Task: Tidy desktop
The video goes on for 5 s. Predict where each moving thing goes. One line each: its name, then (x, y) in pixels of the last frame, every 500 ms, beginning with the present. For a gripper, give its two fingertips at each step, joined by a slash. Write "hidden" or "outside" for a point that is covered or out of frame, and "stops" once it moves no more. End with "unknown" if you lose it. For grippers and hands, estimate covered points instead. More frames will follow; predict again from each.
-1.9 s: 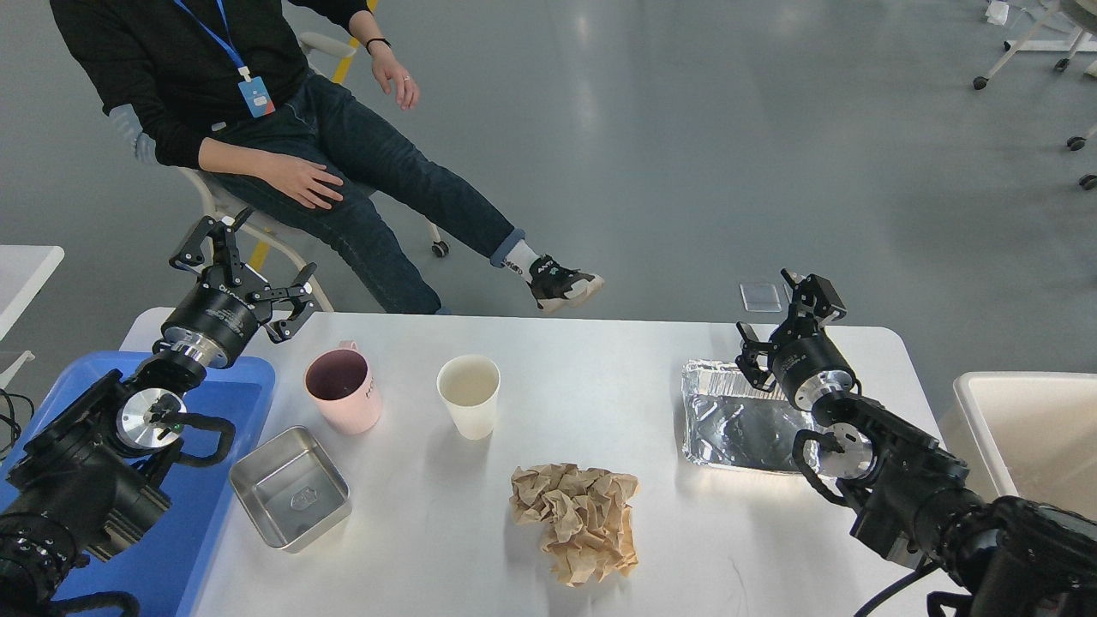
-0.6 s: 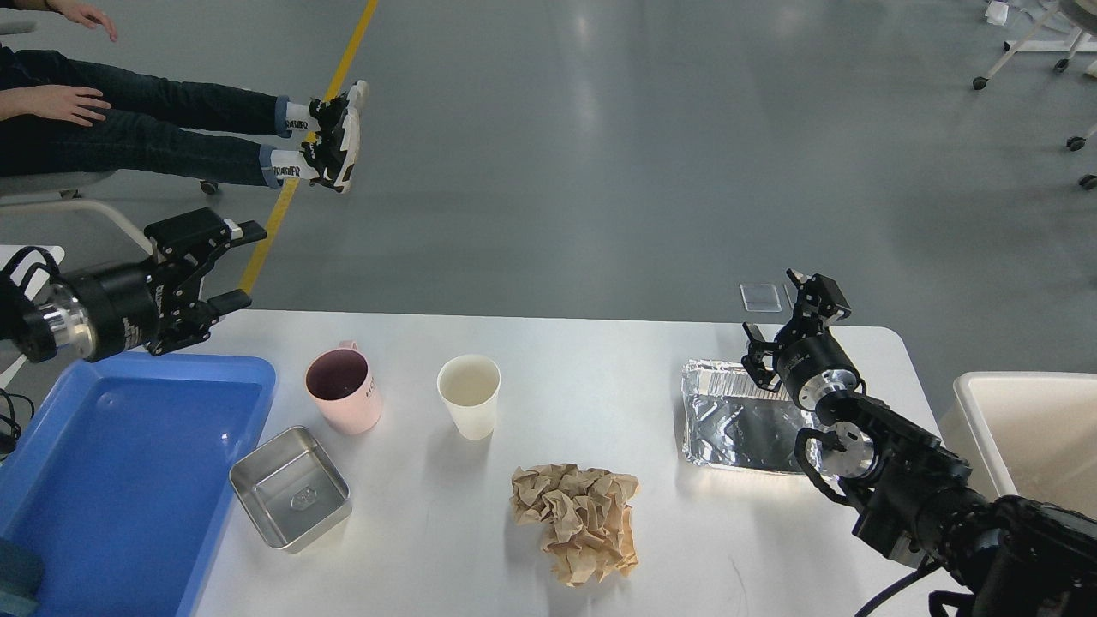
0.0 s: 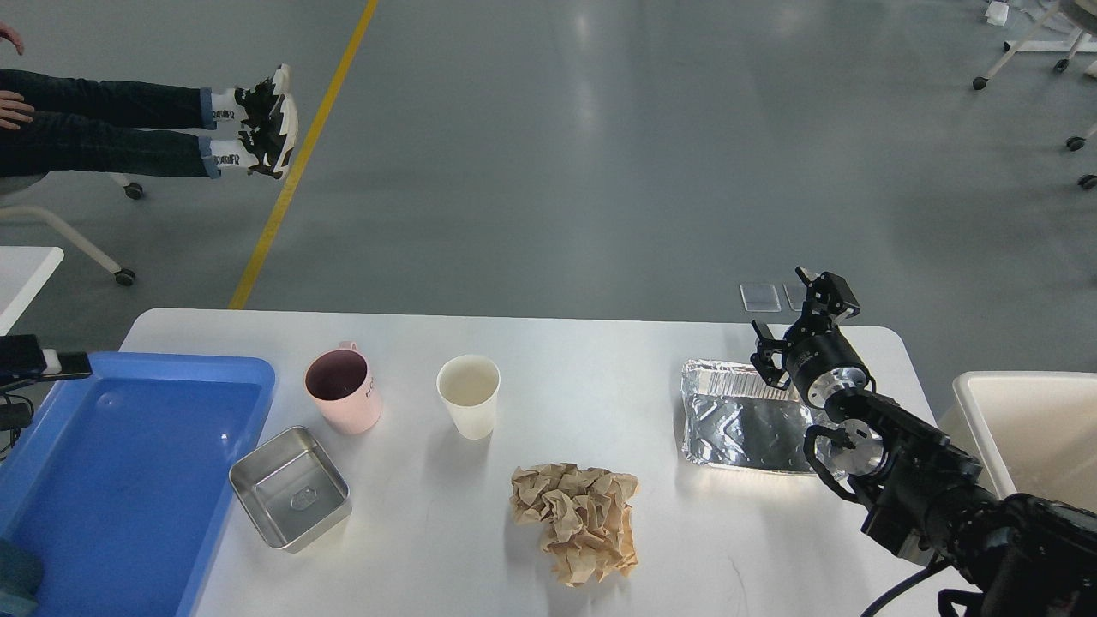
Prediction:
robot's left gripper: (77, 364)/(19, 410) outside outside (151, 325)/(89, 358) (270, 331)/(218, 365) (307, 344)/(258, 380) (331, 356)/(287, 388) (330, 381)/(300, 400) (329, 379)/(304, 395) (329, 391)/(321, 396) (321, 400)/(321, 400)

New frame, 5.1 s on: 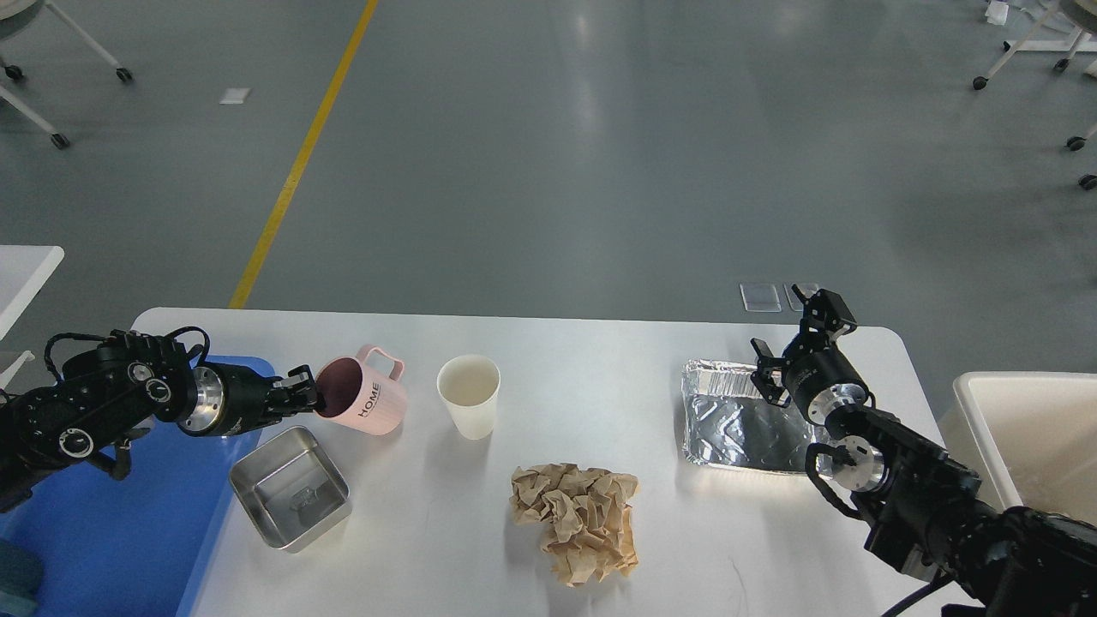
pink mug: (362, 392) (296, 373) (170, 339) hidden hidden hidden (89, 559) (99, 560) (111, 569) stops
robot's left gripper: (319, 400)/(319, 400) (276, 377)/(276, 377) (52, 345)/(52, 345) outside outside (48, 520)/(48, 520) (28, 568)/(28, 568) (61, 556)/(20, 575) (81, 462)/(11, 504) (221, 239)/(202, 277) (176, 315)/(146, 348)
robot's right gripper: (793, 285)/(756, 334) (793, 285)/(756, 334) (795, 283)/(757, 332) (801, 281)/(764, 331) (809, 274)/(774, 324) (813, 264)/(777, 315) stops

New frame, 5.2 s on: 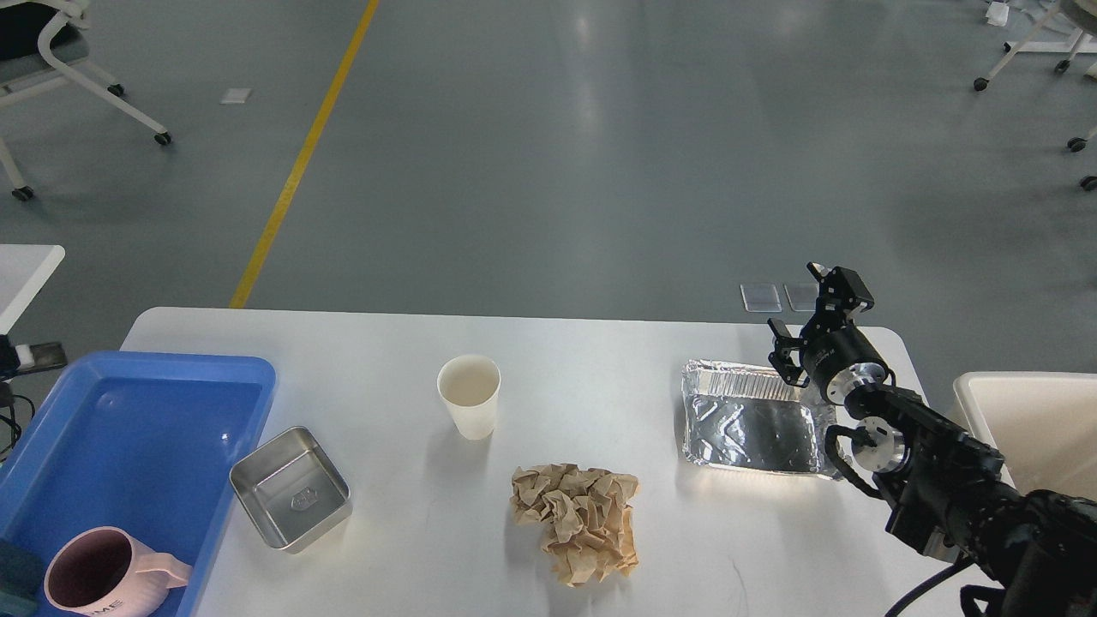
square steel container: (290, 488) (290, 488) (290, 488) (290, 488) (290, 488) (290, 488) (290, 488) (291, 488) (295, 486) (305, 482) (316, 478)
robot's left gripper: (96, 347)/(51, 381) outside (124, 414)/(69, 462) (264, 409)/(222, 455) (237, 433)/(188, 478) (261, 454)/(210, 499) (263, 463)/(210, 508) (284, 469)/(232, 513) (294, 483)/(254, 515) (298, 494)/(274, 510) (294, 497)/(284, 504)
robot's right gripper: (808, 262)/(773, 313) (809, 265)/(774, 316) (809, 263)/(774, 314) (810, 262)/(775, 313) (810, 262)/(775, 313) (811, 262)/(775, 313) (810, 262)/(775, 313) (816, 264)/(780, 315) (817, 267)/(781, 318) (825, 269)/(790, 320) (829, 269)/(794, 320)

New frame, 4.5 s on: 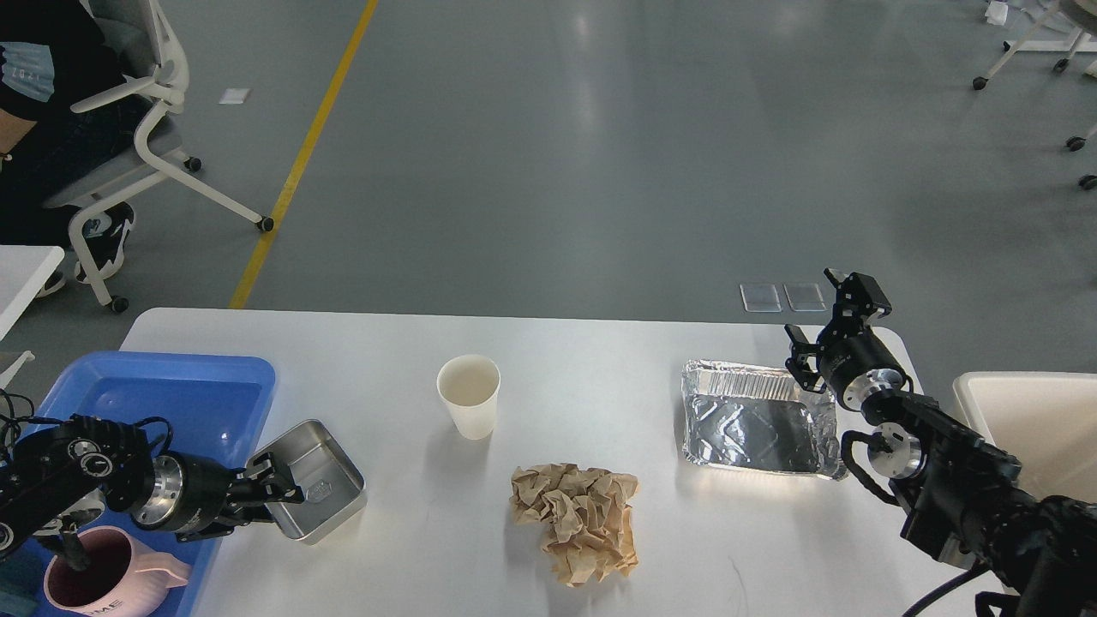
square steel container: (307, 482) (316, 478) (302, 446) (242, 405) (82, 365) (21, 343) (101, 380) (129, 402) (130, 421) (139, 432) (146, 435)
robot's left gripper: (299, 494)/(275, 510) (294, 498)/(285, 504) (288, 502)/(288, 502) (243, 431)/(243, 431) (13, 389)/(13, 389) outside (80, 417)/(80, 417) (116, 438)/(116, 438) (103, 470)/(102, 471) (134, 448)/(108, 499) (111, 300)/(93, 370)
robot's right gripper: (825, 269)/(790, 320) (829, 269)/(794, 320) (829, 272)/(794, 323) (830, 271)/(795, 322) (835, 267)/(800, 318) (834, 261)/(798, 312) (837, 258)/(800, 309) (842, 249)/(805, 301) (840, 245)/(803, 296) stops

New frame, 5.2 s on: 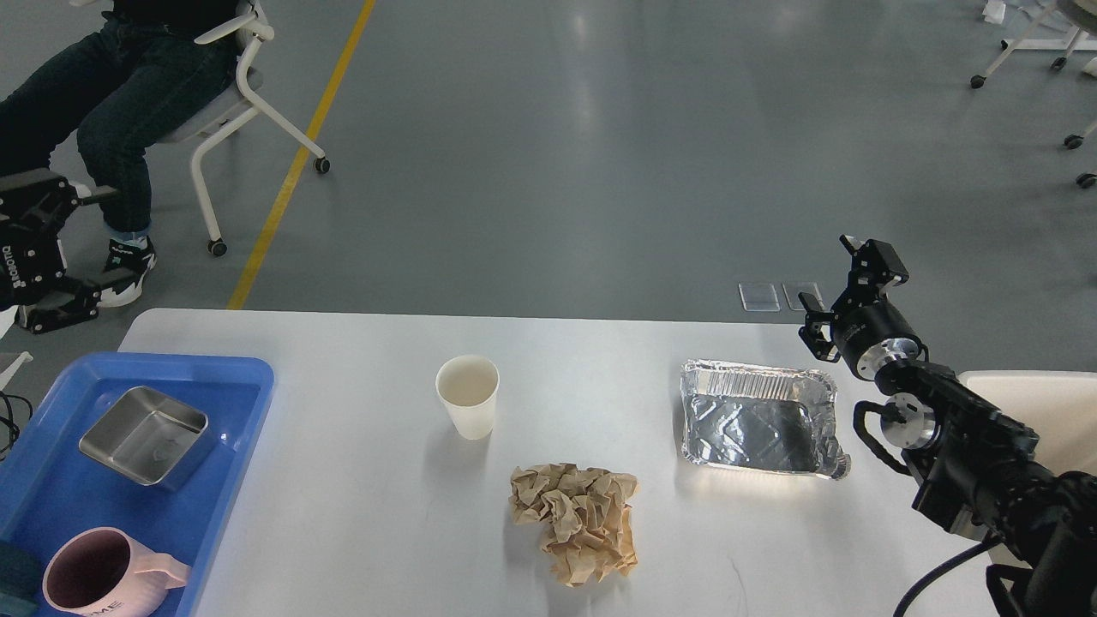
robot's left gripper: (125, 178)/(142, 254) (245, 160)/(314, 207) (233, 228)/(307, 250) (260, 240)/(331, 262) (271, 243)/(341, 267) (300, 257)/(366, 286) (310, 261)/(375, 292) (313, 267)/(377, 299) (319, 269)/(382, 301) (320, 273)/(383, 305) (318, 278)/(381, 311)
robot's right gripper: (841, 235)/(804, 288) (841, 238)/(804, 290) (831, 237)/(796, 290) (794, 240)/(777, 296) (777, 302)/(805, 337) (980, 390)/(1037, 406) (983, 406)/(1046, 416) (825, 399)/(880, 399) (804, 407)/(860, 405) (788, 422)/(844, 419) (788, 426)/(843, 421)

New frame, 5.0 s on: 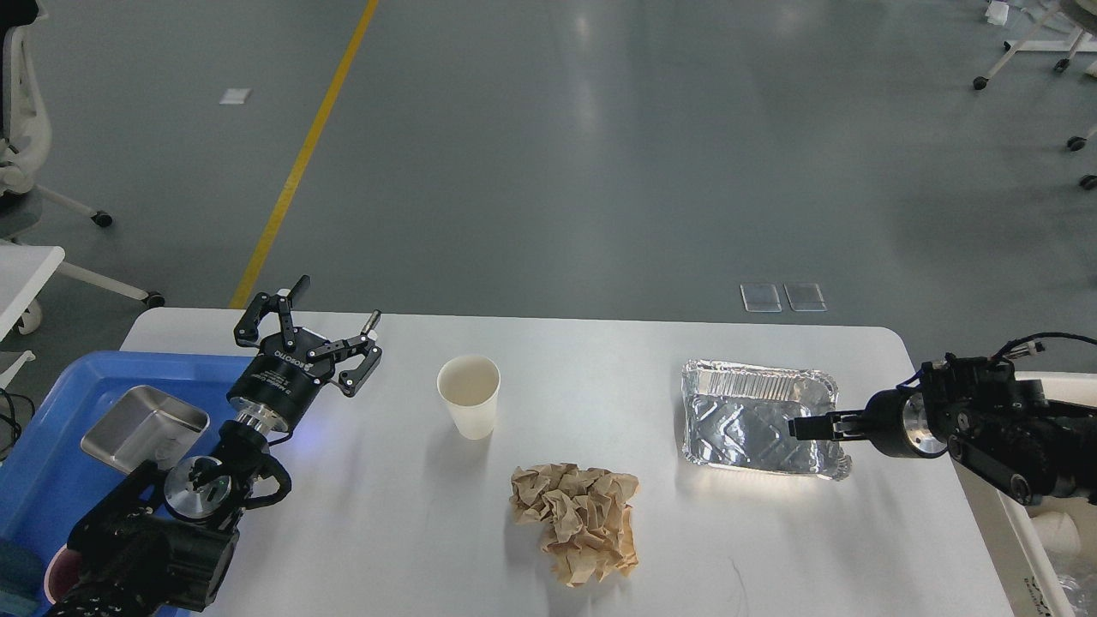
aluminium foil tray: (761, 418) (759, 418) (746, 418) (744, 417) (727, 421) (714, 390) (713, 382) (720, 376) (718, 360) (711, 346) (715, 340)
robot's left gripper: (318, 278)/(381, 311) (313, 277)/(376, 310) (313, 277)/(376, 309) (313, 277)/(376, 310) (311, 280)/(375, 313) (307, 267)/(371, 300) (288, 257)/(355, 292) (290, 241)/(356, 281) (308, 261)/(307, 325) (149, 307)/(106, 361) (120, 266)/(78, 303)
robot's right gripper: (787, 426)/(842, 422) (771, 427)/(826, 423) (755, 426)/(809, 422) (785, 448)/(787, 448) (784, 435)/(784, 435) (766, 414)/(766, 414) (764, 412)/(764, 412) (775, 408)/(775, 408) (769, 395)/(769, 395) (763, 378)/(763, 378) (764, 373)/(764, 373)

